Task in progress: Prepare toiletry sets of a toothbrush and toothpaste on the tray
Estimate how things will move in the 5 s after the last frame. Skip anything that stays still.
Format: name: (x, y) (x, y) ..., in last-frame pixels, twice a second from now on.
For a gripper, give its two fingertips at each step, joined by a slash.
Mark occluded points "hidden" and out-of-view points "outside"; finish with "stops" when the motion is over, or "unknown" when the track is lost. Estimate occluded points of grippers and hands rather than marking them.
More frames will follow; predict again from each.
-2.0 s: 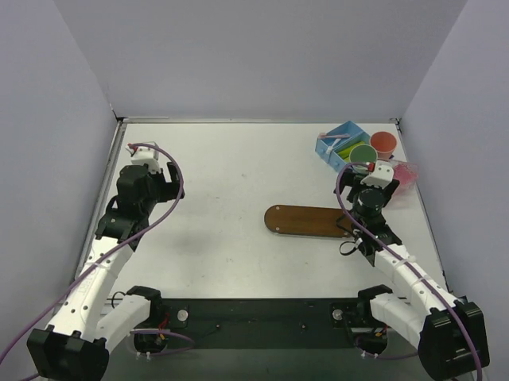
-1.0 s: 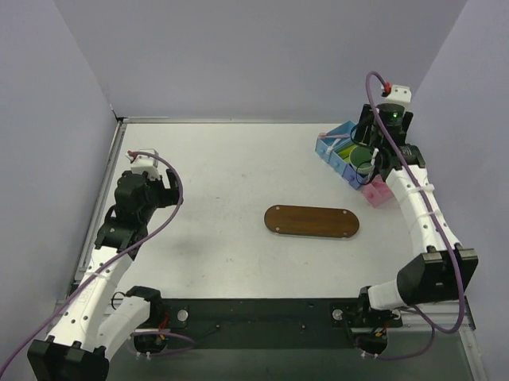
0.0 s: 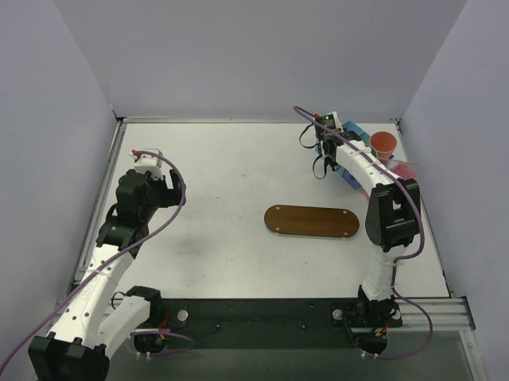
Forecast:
green cup: (362, 160) (362, 160) (362, 160) (362, 160) (362, 160) hidden hidden hidden (281, 181) (278, 199) (280, 208)
robot's right gripper: (345, 161)/(351, 159) (349, 157)/(352, 156) (350, 157)/(352, 157) (351, 158)/(352, 158) (351, 159)/(351, 159) (350, 159)/(350, 159) (349, 155)/(349, 155) (340, 150)/(340, 150) (286, 171)/(286, 171) (268, 200)/(268, 200) (270, 208)/(270, 208)

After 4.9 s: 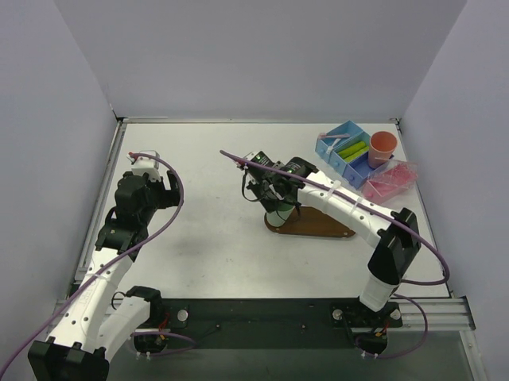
robot's right gripper: (269, 207)/(269, 207) (270, 209)/(270, 209) (268, 207)/(268, 207) (267, 208)/(267, 208) (266, 209)/(266, 209) (263, 210)/(268, 207) (261, 208)/(271, 201) (316, 159)/(327, 157) (376, 144)/(388, 147) (384, 169)/(396, 172) (384, 173)/(393, 175)

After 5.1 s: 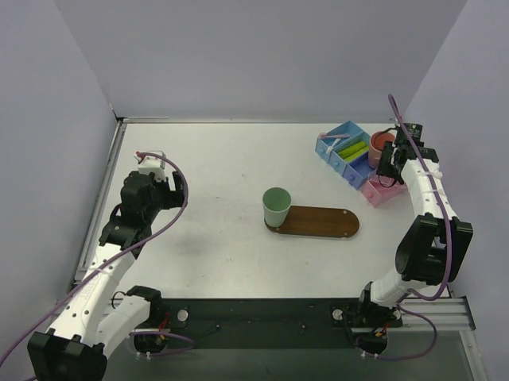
clear textured toothbrush holder: (394, 178) (394, 178) (394, 178) (394, 176) (390, 164) (354, 158) (322, 163) (308, 168) (306, 168) (304, 166) (313, 161)
pink bin: (387, 186) (387, 186) (393, 190) (398, 193) stops
robot's left gripper: (159, 187)/(186, 187) (159, 188)/(186, 188) (160, 188)/(187, 188) (159, 188)/(186, 188) (159, 188)/(186, 188) (211, 176)/(231, 192) (293, 168)/(301, 198) (306, 165)/(312, 195) (311, 168)/(315, 184) (314, 171)/(317, 183) (315, 169)/(318, 180)
robot's right gripper: (384, 174)/(393, 176) (384, 176)/(389, 177) (385, 178)/(385, 178) (384, 178)/(384, 178) (391, 165)/(391, 165) (344, 160)/(344, 160) (313, 168)/(313, 168) (306, 173)/(306, 173) (305, 174)/(305, 174) (308, 173)/(310, 172) (324, 157)/(337, 157)

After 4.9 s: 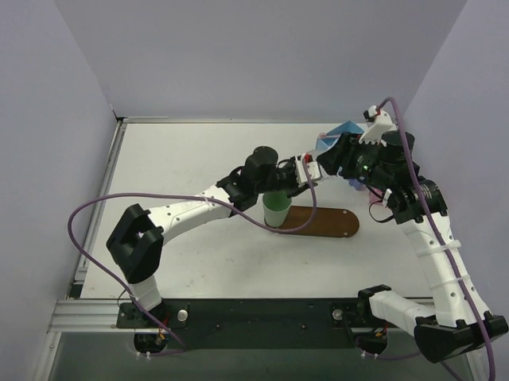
clear textured toothbrush holder: (312, 164) (320, 149) (318, 149) (317, 148) (316, 147) (316, 148) (320, 153) (328, 165) (332, 180) (330, 190) (328, 196)
robot's left gripper: (315, 172)/(318, 183) (316, 155)/(322, 164) (316, 159)/(322, 167) (317, 155)/(323, 163) (317, 156)/(323, 163) (317, 155)/(323, 162) (319, 157)/(325, 164) (321, 156)/(331, 171) (320, 143)/(329, 162) (323, 162)/(329, 181) (325, 168)/(329, 182)
robot's right gripper: (320, 158)/(332, 158) (329, 165)/(338, 166) (325, 159)/(331, 160) (323, 159)/(328, 160) (321, 158)/(326, 158) (320, 155)/(321, 155) (324, 157)/(324, 157) (333, 162)/(333, 162) (338, 174)/(338, 174) (336, 181)/(336, 181) (332, 187)/(332, 187)

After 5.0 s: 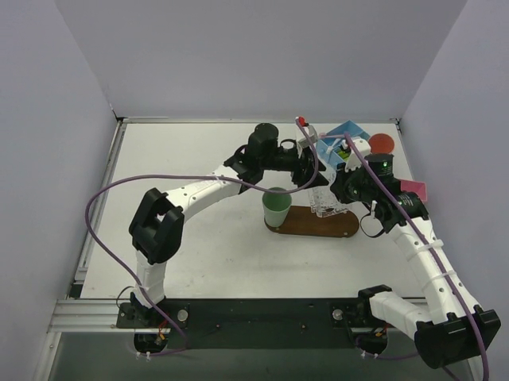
clear textured toothbrush holder: (328, 197) (327, 199) (332, 199) (332, 197) (331, 197) (329, 185) (328, 173) (330, 171) (330, 170) (332, 170) (337, 169)
robot's left gripper: (326, 168)/(329, 182) (328, 176)/(331, 184) (329, 184)/(330, 188) (330, 187)/(330, 188) (329, 187)/(330, 188) (323, 181)/(324, 182) (321, 169)/(322, 169) (326, 173)/(327, 174) (327, 175)/(328, 175) (329, 176)/(330, 177) (329, 173)/(339, 184)
robot's right gripper: (332, 187)/(332, 187) (331, 188)/(331, 188) (331, 189)/(331, 189) (332, 189)/(332, 189) (334, 183)/(343, 181) (339, 187)/(349, 189) (330, 188)/(338, 192) (330, 181)/(336, 184) (328, 183)/(334, 186) (331, 183)/(333, 184) (337, 182)/(339, 183)

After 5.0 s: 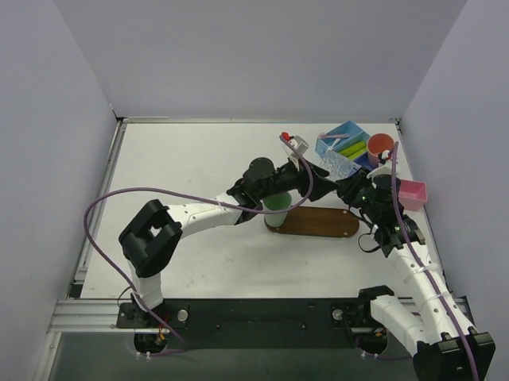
clear textured toothbrush holder: (337, 169) (336, 179) (327, 196) (319, 207) (316, 211) (315, 211) stops
robot's left gripper: (328, 172)/(339, 184) (262, 136)/(279, 148) (194, 166)/(215, 171) (190, 168)/(212, 173) (191, 169)/(213, 174) stops
robot's right gripper: (338, 183)/(340, 184) (341, 190)/(343, 190) (325, 205)/(327, 205) (318, 213)/(320, 213) (314, 214)/(317, 215) (312, 217)/(314, 217) stops

